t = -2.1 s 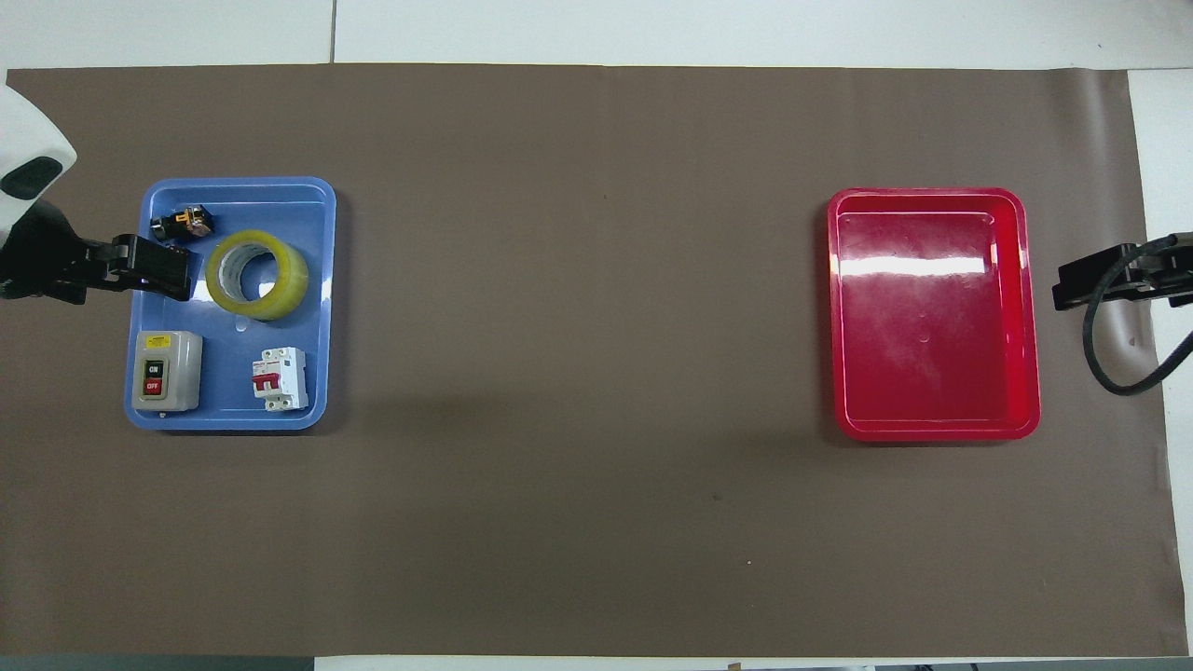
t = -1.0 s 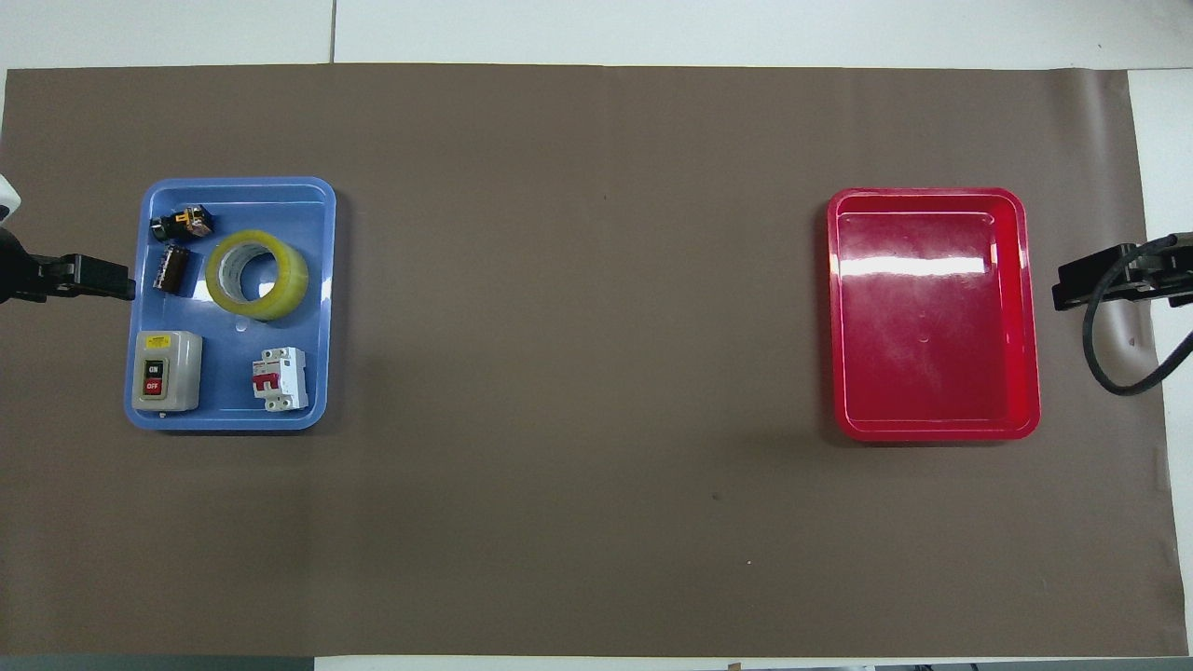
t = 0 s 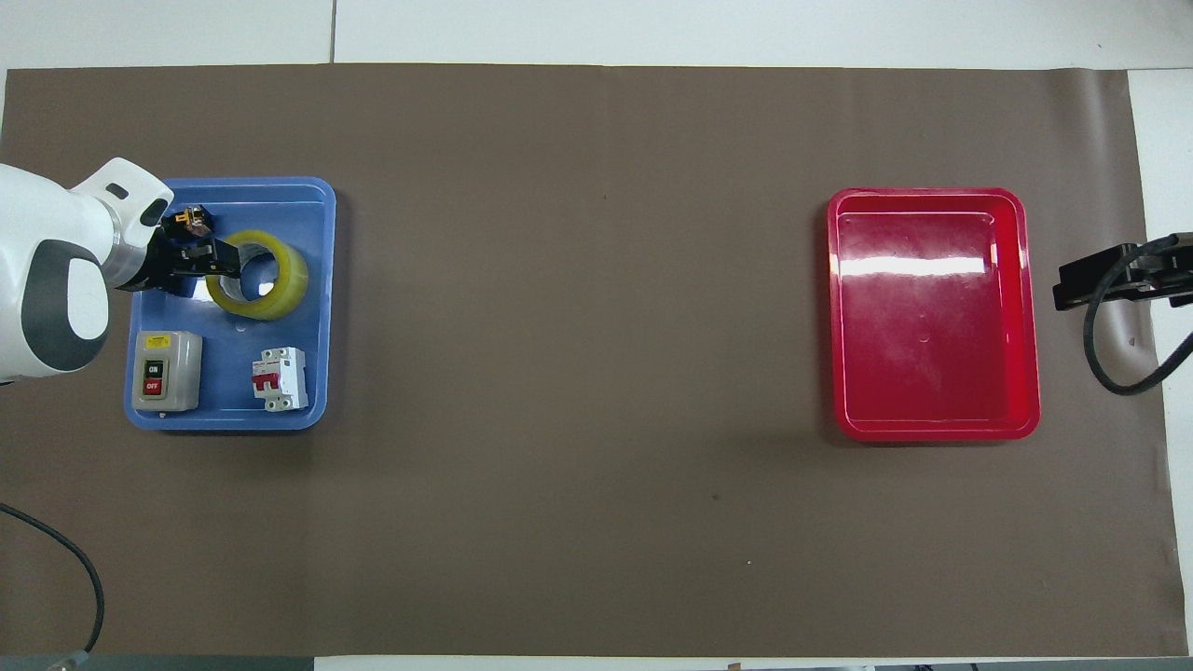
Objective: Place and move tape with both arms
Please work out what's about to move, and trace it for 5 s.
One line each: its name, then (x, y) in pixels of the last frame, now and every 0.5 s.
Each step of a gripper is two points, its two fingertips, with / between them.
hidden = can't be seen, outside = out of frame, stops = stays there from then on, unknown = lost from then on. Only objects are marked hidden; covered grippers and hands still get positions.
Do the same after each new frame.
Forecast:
yellow tape roll: (257, 274) (257, 274) (263, 271) (311, 237) (515, 268) (588, 295) stops
robot's left gripper: (231, 267)/(176, 279) (234, 273)/(196, 281) (230, 278)/(217, 281) (273, 241)/(257, 246) (503, 279)/(489, 286) (562, 304)/(547, 312) (487, 247)/(420, 279) (212, 267)/(117, 283) (196, 309)/(99, 318) (187, 306)/(88, 315) (173, 303)/(72, 313)
robot's right gripper: (1175, 293)/(1065, 297) (1177, 293)/(1068, 296) (1179, 291)/(1069, 294) (1181, 288)/(1071, 291) (1181, 280)/(1071, 283) (1172, 282)/(1064, 285) (1169, 283)/(1062, 286) (1017, 248)/(921, 265) (743, 260)/(667, 266) (653, 280)/(587, 287) (663, 281)/(601, 292)

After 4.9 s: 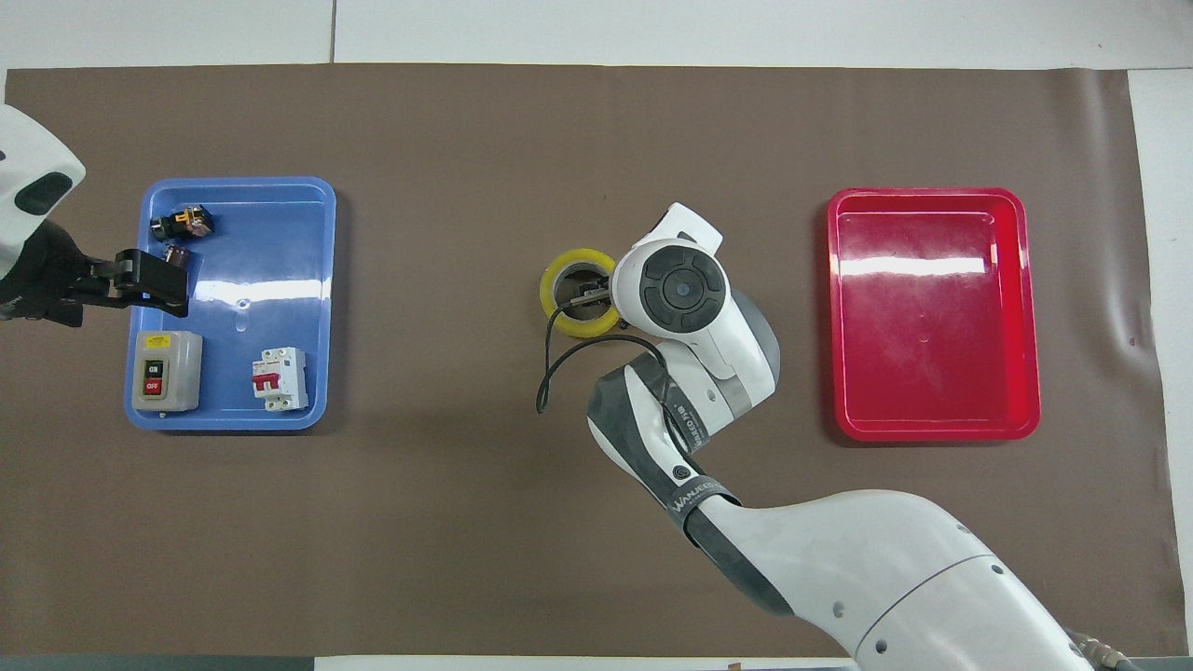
yellow tape roll: (583, 293) (586, 292) (652, 276) (827, 260) (944, 305) (932, 319) stops
robot's right gripper: (663, 279)/(601, 290) (642, 286)/(612, 292) (677, 264)/(662, 266) (907, 249)/(890, 254) (984, 290)/(968, 296) (969, 306)/(954, 311) (983, 305)/(950, 316) (1051, 266)/(967, 274) (1180, 279)/(1071, 283) stops

